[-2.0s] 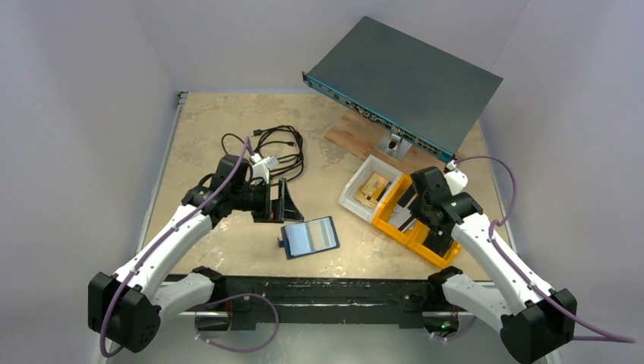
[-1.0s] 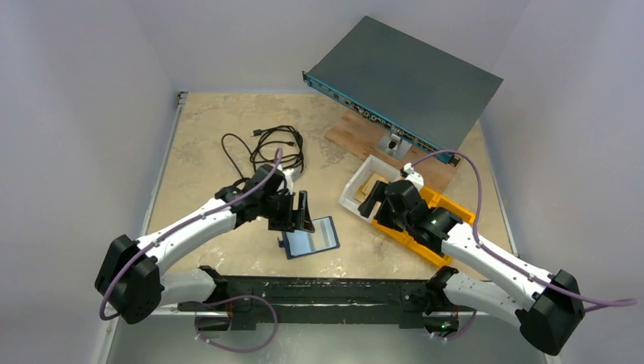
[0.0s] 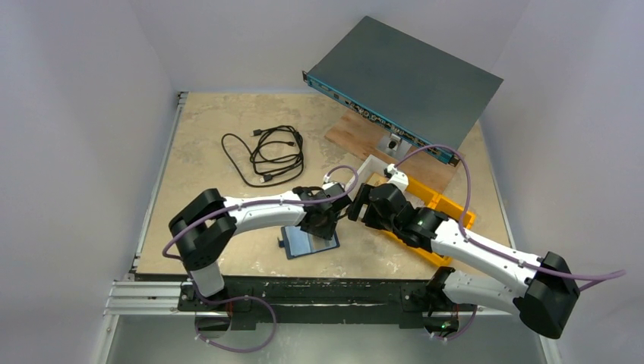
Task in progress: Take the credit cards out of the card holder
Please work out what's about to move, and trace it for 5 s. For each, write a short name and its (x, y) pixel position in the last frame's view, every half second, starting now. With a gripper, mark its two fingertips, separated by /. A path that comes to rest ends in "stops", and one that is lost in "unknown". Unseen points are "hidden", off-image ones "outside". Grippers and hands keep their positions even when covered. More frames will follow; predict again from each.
robot's left gripper: (316, 232)/(326, 236) (320, 235)/(320, 235) (312, 238)/(312, 238) (311, 239)/(311, 239) (306, 237)/(309, 237) (283, 231)/(287, 232) (290, 235)/(294, 235) (303, 233)/(307, 232) (307, 238)/(311, 237) stops
robot's right gripper: (348, 210)/(368, 216) (346, 211)/(366, 216) (331, 222)/(343, 224) (322, 236)/(328, 237) (312, 239)/(316, 239) (298, 239)/(302, 239) (296, 239)/(300, 238) (313, 232)/(319, 232) (322, 240)/(328, 240) (323, 239)/(323, 239) (322, 238)/(322, 238)

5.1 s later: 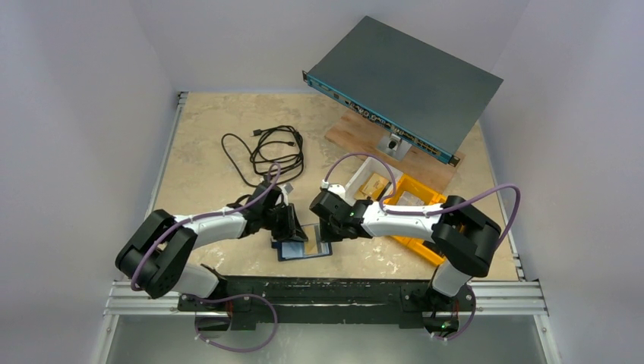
blue card holder: (304, 242) (304, 240) (304, 241) (303, 242) (303, 243) (303, 243) (300, 243) (297, 243) (293, 243) stops
gold credit card: (313, 240) (312, 238) (312, 239) (312, 240) (311, 240) (311, 241) (307, 241) (302, 241) (299, 241) stops
robot's left gripper: (305, 239)/(307, 239) (306, 238)/(307, 237) (305, 239)/(305, 239) (303, 239)/(303, 239) (302, 241)/(302, 240) (298, 241)/(298, 241) (300, 241)/(300, 241) (293, 240)/(294, 240) (291, 241)/(291, 241) (286, 240)/(287, 240) (285, 240)/(285, 240)
robot's right gripper: (322, 238)/(322, 238) (322, 238)/(322, 238) (322, 238)/(322, 238) (322, 238)/(322, 238) (322, 238)/(322, 238) (322, 239)/(322, 239) (319, 241)/(319, 241) (313, 241)/(313, 241) (310, 241)/(310, 241) stops

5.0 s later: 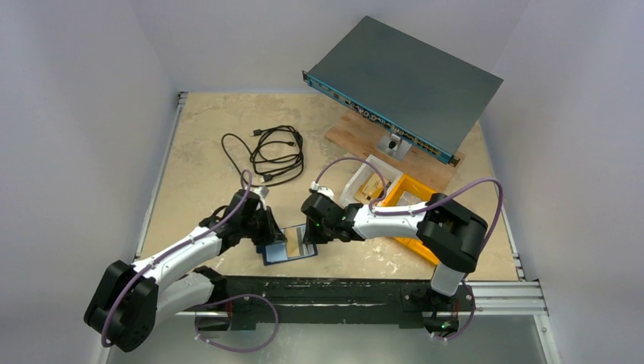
blue card holder: (289, 244) (288, 244) (288, 244) (288, 244) (288, 244) (288, 244) (292, 244) (298, 244) stops
gold credit card: (294, 242) (293, 242) (293, 242) (293, 242) (292, 243) (288, 243) (280, 239) (274, 232) (280, 221) (295, 203) (306, 193)
silver credit card: hidden hidden hidden hidden hidden (300, 241) (303, 241) (309, 241) stops
robot's left gripper: (286, 239)/(286, 239) (287, 240)/(288, 240) (285, 241)/(287, 240) (284, 243)/(285, 242) (287, 243)/(287, 243) (281, 243)/(281, 243) (274, 238)/(274, 238) (269, 229)/(269, 229) (272, 222)/(272, 222) (289, 195)/(289, 195) (298, 190)/(298, 190)
robot's right gripper: (306, 241)/(306, 241) (305, 241)/(305, 241) (305, 242)/(305, 242) (305, 242)/(305, 242) (305, 242)/(305, 242) (306, 242)/(306, 242) (307, 241)/(307, 241) (316, 241)/(316, 241) (307, 228)/(327, 227) (310, 195)/(325, 196) (311, 195)/(316, 195)

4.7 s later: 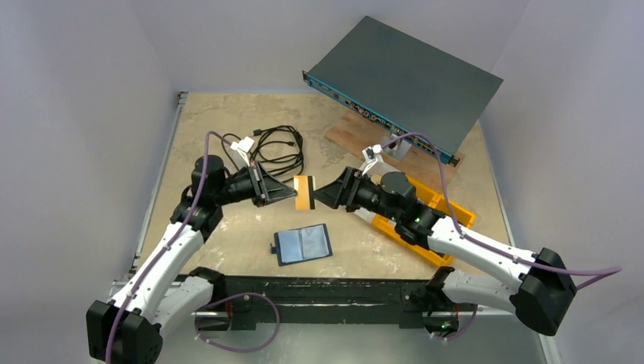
gold credit card: (304, 193) (308, 193) (330, 192) (359, 189) (369, 191) (369, 194) (371, 193) stops
robot's left gripper: (296, 191)/(296, 191) (300, 192)/(300, 192) (286, 204)/(299, 196) (282, 210)/(297, 203) (282, 212)/(298, 205) (286, 222)/(304, 217) (294, 236)/(314, 236) (305, 235)/(321, 240) (311, 241)/(315, 243) stops
robot's right gripper: (313, 194)/(323, 195) (312, 195)/(312, 195) (341, 189)/(341, 189) (369, 189)/(369, 189) (369, 184)/(371, 185) (363, 185)/(374, 192) (352, 199)/(363, 204) (355, 202)/(362, 205) (354, 205)/(360, 207) (335, 221)/(341, 222) (316, 235)/(322, 235)

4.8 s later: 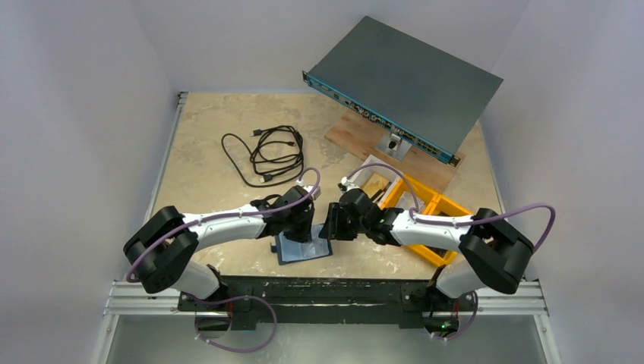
blue card holder: (304, 244) (304, 244) (312, 242) (329, 237) (328, 238) (326, 239) (324, 240) (321, 239) stops
silver credit card: (315, 241) (316, 241) (323, 238) (339, 233) (338, 235) (336, 236) (334, 237) (328, 238) (329, 238) (326, 238) (323, 237)
robot's left gripper: (311, 240)/(311, 240) (313, 240)/(313, 240) (305, 236)/(312, 238) (295, 234)/(297, 234) (292, 232)/(294, 232) (306, 232)/(309, 232) (318, 240)/(318, 240) (309, 239)/(309, 239) (310, 236)/(311, 236) (316, 236)/(317, 236) (316, 239)/(316, 239)
robot's right gripper: (320, 235)/(327, 235) (316, 238)/(319, 238) (323, 234)/(323, 234) (322, 235)/(322, 235) (300, 242)/(309, 242) (312, 227)/(325, 228) (340, 227)/(345, 227) (333, 241)/(336, 241) stops

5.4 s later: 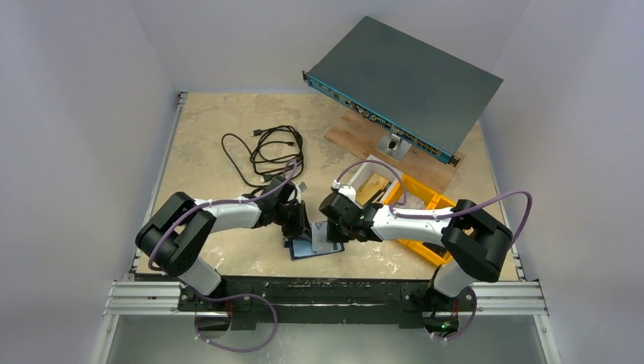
silver credit card: (321, 237) (311, 237) (309, 238) (307, 238) (304, 238) (300, 235) (296, 225) (294, 214) (309, 200) (318, 196) (321, 198)
robot's left gripper: (315, 239)/(315, 239) (299, 239)/(301, 238) (298, 240)/(300, 239) (299, 244)/(302, 243) (300, 242)/(300, 242) (293, 243)/(293, 243) (287, 234)/(287, 234) (291, 218)/(291, 218) (307, 200)/(307, 200) (310, 201)/(310, 201) (295, 207)/(308, 203)
robot's right gripper: (327, 238)/(327, 238) (318, 238)/(318, 238) (315, 238)/(315, 238) (315, 237)/(315, 237) (315, 238)/(315, 238) (316, 237)/(316, 237) (319, 236)/(319, 236) (310, 212)/(330, 213) (315, 201)/(325, 200) (319, 200)/(319, 200) (340, 201)/(340, 201)

